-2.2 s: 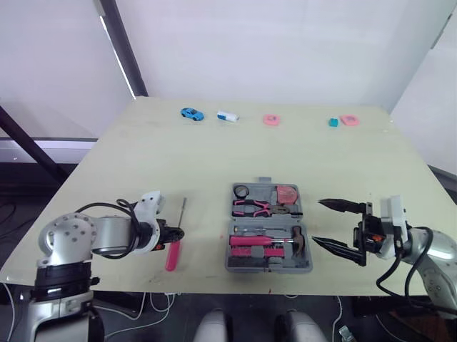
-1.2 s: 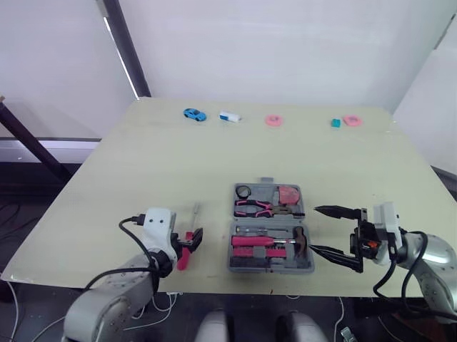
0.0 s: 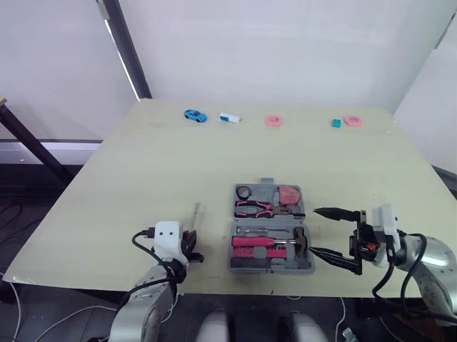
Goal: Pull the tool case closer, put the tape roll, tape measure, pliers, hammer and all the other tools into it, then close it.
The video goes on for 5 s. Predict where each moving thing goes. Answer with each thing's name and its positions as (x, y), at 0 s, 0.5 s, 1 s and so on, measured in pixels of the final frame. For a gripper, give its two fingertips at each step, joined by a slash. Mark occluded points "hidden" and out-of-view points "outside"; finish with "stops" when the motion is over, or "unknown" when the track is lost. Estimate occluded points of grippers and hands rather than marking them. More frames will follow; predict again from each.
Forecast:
pink-handled screwdriver: (190, 241) (192, 220) (236, 240) (256, 250) (264, 258) (267, 263) stops
left gripper: (194, 231)/(191, 238) (200, 218)/(192, 218) (236, 232)/(239, 245) (259, 241)/(262, 255) (270, 249)/(273, 262) (274, 254)/(276, 266) (272, 258)/(275, 273) (265, 249)/(269, 257) (265, 250)/(268, 255) (270, 261)/(271, 266) (255, 241)/(256, 245)
right gripper: (313, 210)/(308, 248) (312, 209)/(307, 246) (326, 214)/(321, 251) (344, 221)/(344, 260) (345, 221)/(344, 260) (342, 222)/(342, 261) (340, 225)/(340, 264) (338, 225)/(336, 264) (337, 224)/(335, 263) (338, 224)/(336, 263) (338, 222)/(332, 255)

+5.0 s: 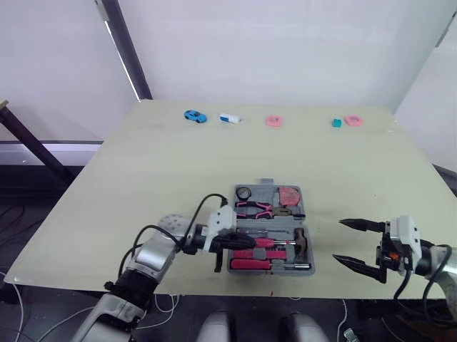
pink-handled screwdriver: (264, 265) (265, 265) (264, 265) (263, 265) (262, 266) (262, 266) (261, 266) (261, 266) (261, 268) (262, 282) (263, 291)
grey tool case: (271, 232) (271, 232) (270, 232) (269, 232) (268, 232) (268, 232) (267, 232) (266, 232) (267, 234) (268, 244) (269, 252)
left gripper: (255, 241)/(256, 245) (223, 221)/(224, 223) (208, 218)/(210, 222) (197, 220)/(202, 226) (185, 221)/(194, 231) (216, 222)/(216, 224) (226, 223)/(225, 225) (233, 222)/(231, 224) (233, 224)/(231, 226) (233, 234)/(231, 236) (233, 242)/(231, 244)
right gripper: (338, 222)/(332, 255) (328, 213)/(321, 231) (332, 213)/(324, 229) (340, 215)/(330, 232) (348, 218)/(337, 235) (313, 215)/(311, 219) (301, 220)/(302, 222) (296, 222)/(298, 224) (297, 224)/(299, 226) (298, 234)/(301, 236) (300, 241)/(302, 243)

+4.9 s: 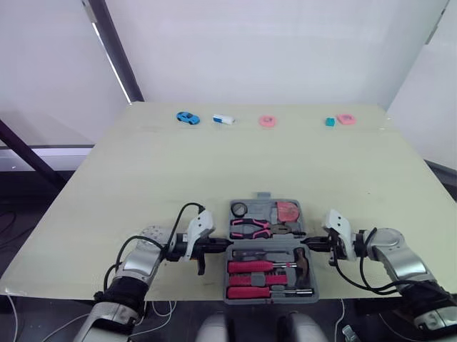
pink-handled screwdriver: (264, 292) (263, 289) (262, 285) (261, 281) (261, 281) (261, 282) (261, 283) (260, 283) (259, 283) stops
grey tool case: (269, 252) (269, 249) (268, 245) (267, 242) (268, 243) (267, 243) (267, 244) (267, 243) (265, 243) (264, 242) (265, 255)
left gripper: (233, 242)/(231, 244) (233, 239)/(231, 241) (233, 236)/(231, 239) (233, 234)/(231, 237) (233, 234)/(231, 237) (225, 233)/(224, 235) (233, 239)/(234, 243) (242, 250)/(243, 254) (243, 261)/(242, 265) (242, 266)/(241, 270) (215, 266)/(214, 270)
right gripper: (300, 242)/(302, 244) (299, 239)/(301, 241) (298, 236)/(300, 238) (297, 234)/(299, 236) (298, 234)/(300, 236) (306, 234)/(307, 236) (309, 213)/(304, 222) (301, 202)/(295, 212) (286, 207)/(287, 212) (280, 206)/(283, 209) (294, 224)/(303, 233)

